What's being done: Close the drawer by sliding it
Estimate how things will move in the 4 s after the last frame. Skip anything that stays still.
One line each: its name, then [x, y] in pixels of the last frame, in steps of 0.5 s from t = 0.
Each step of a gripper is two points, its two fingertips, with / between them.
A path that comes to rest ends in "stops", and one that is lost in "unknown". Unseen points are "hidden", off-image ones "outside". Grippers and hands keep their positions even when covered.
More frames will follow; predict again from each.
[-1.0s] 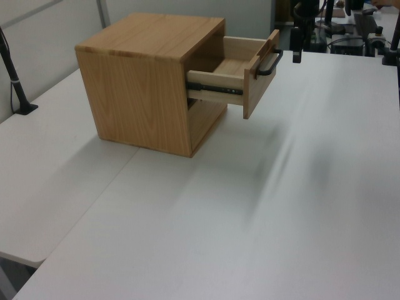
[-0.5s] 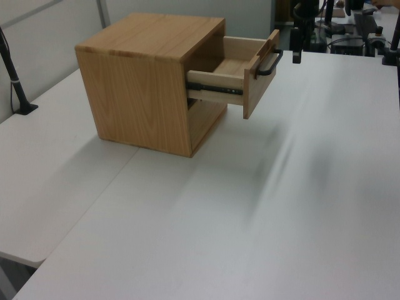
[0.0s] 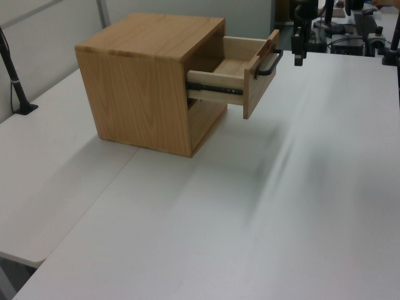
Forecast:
wooden drawer with black handle: [227, 71] [227, 71] [227, 71] [216, 69] [187, 65] [177, 63] stops
gripper: [303, 57]/[298, 65] [295, 67]/[295, 67] [283, 75]/[283, 76] [269, 76]/[269, 77] [234, 72]/[234, 72] [220, 66]/[219, 67] [229, 72]/[228, 72] [274, 63]/[274, 64] [294, 52]/[291, 57]

